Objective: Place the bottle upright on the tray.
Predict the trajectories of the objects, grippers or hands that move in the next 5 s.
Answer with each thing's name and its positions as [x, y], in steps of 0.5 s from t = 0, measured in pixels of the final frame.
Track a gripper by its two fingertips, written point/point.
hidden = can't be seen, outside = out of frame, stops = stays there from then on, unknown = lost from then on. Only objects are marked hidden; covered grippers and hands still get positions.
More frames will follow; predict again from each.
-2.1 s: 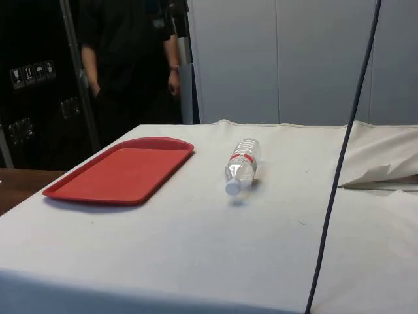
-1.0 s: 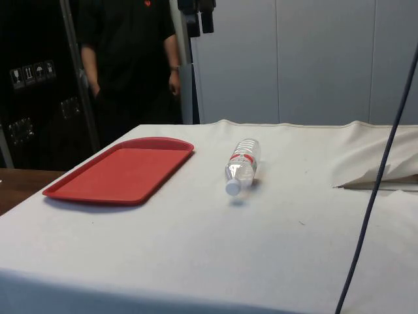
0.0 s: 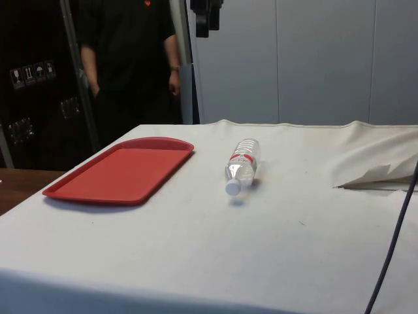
robot gripper: [202, 37]/[214, 30] [204, 51]/[214, 42] [207, 65]/[213, 54] [211, 77]/[213, 65] [217, 85]/[215, 72] [223, 89]/[215, 76] [226, 90]/[216, 78] [231, 92]/[217, 80] [236, 94]/[218, 83] [241, 96]/[219, 85] [245, 100]/[220, 89]

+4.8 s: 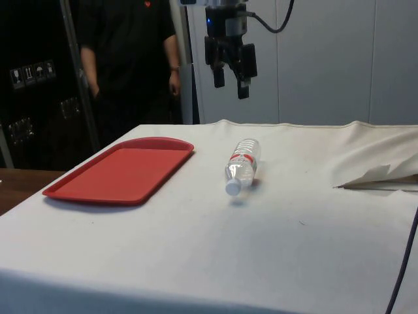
robot gripper: [244, 98]/[219, 87] [247, 102]/[220, 91] [250, 105]/[220, 95] [252, 107]/[220, 97] [254, 108]/[219, 99] [255, 109]/[219, 101] [256, 111]/[217, 103] [255, 113]/[216, 107] [255, 120]/[214, 114] [254, 127]/[213, 122] [254, 136]/[212, 133]

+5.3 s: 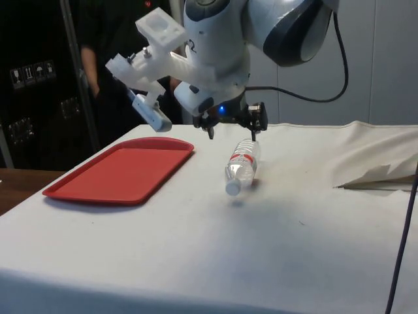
clear plastic water bottle: [243, 165] [243, 165] [243, 165] [243, 165] [243, 165] [243, 165] [243, 165] [243, 165] [242, 164] [239, 162] [237, 157]
robot gripper: [254, 141]/[212, 139] [250, 152]/[207, 150] [250, 154]/[207, 152] [253, 152]/[211, 152] [257, 152]/[216, 152] [259, 157]/[218, 155] [260, 163]/[220, 161] [259, 170]/[221, 166] [255, 172]/[223, 169] [249, 170]/[225, 167] [246, 164]/[223, 162]

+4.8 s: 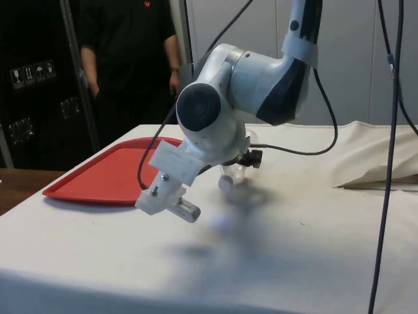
clear plastic water bottle: [238, 159] [234, 152] [230, 146] [226, 141] [223, 136] [215, 130] [206, 129] [197, 121] [186, 111] [175, 103] [165, 95]
robot gripper: [247, 167]/[224, 164] [244, 160]/[220, 157] [239, 154]/[216, 151] [235, 149]/[212, 146] [232, 145]/[209, 141] [223, 138]/[202, 133] [213, 136]/[194, 131] [202, 128]/[185, 122] [191, 118]/[176, 113] [180, 110]/[167, 105] [169, 102]/[158, 97]

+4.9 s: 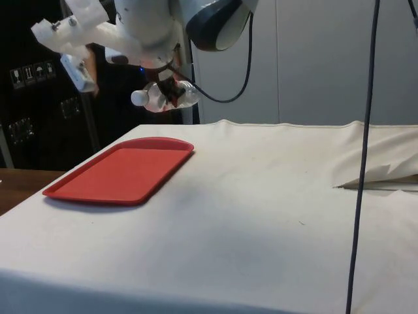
clear plastic water bottle: [167, 96] [158, 89] [151, 84] [145, 83] [141, 83] [136, 84] [132, 85] [131, 86] [130, 87] [130, 89] [129, 90]
robot gripper: [171, 103]/[159, 98] [162, 96]/[152, 91] [154, 92]/[145, 86] [149, 92]/[142, 85] [145, 92]/[139, 84] [140, 92]/[136, 84] [136, 92]/[134, 84] [133, 92]/[132, 84] [130, 92]/[131, 85] [129, 93]/[131, 86] [126, 95]/[130, 87]

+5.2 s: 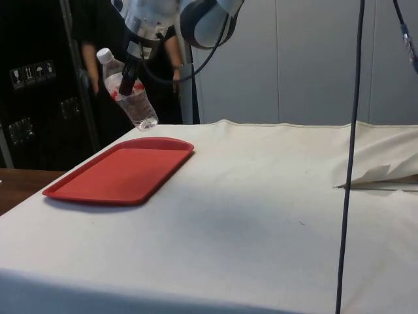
clear plastic water bottle: [128, 91] [126, 93] [124, 95] [123, 97] [125, 101] [127, 105] [127, 107] [127, 110] [126, 114] [123, 119] [123, 123]
robot gripper: [125, 95]/[129, 88] [121, 96]/[127, 89] [118, 97]/[125, 90] [116, 99]/[125, 92] [117, 101]/[126, 94] [118, 105]/[129, 97] [119, 107]/[129, 99] [118, 109]/[129, 102] [116, 113]/[128, 106] [114, 117]/[127, 110] [114, 122]/[128, 114]

